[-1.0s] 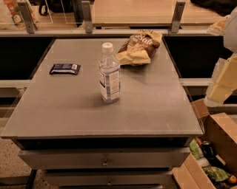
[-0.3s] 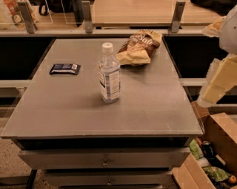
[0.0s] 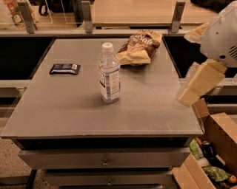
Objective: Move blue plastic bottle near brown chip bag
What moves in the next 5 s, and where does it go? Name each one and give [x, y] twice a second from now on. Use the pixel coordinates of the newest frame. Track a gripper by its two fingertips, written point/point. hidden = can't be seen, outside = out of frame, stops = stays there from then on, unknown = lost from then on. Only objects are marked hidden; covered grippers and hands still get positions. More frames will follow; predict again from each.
clear plastic bottle with blue label: [110, 75] [110, 75] [110, 75] [108, 75] [104, 77] [101, 75] [97, 73] [100, 67] [114, 54] [123, 49] [126, 50]
robot gripper with yellow fingers: [179, 104]/[185, 37] [148, 104]/[162, 41] [123, 102]/[141, 44] [105, 98]/[123, 48] [88, 92]/[104, 53] [86, 83]/[99, 55] [84, 75]/[94, 56] [88, 64]/[95, 53] [104, 50]/[110, 40] [113, 44]/[119, 34] [117, 44]/[123, 35]

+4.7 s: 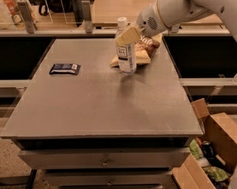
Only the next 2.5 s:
clear plastic bottle with blue label: [126, 48] [127, 50] [128, 52] stops
robot gripper with yellow fingers: [116, 43]/[122, 33] [118, 44]/[123, 35] [119, 47]/[125, 37] [120, 48]/[126, 38] [120, 48]/[126, 38] [120, 54]/[128, 35]

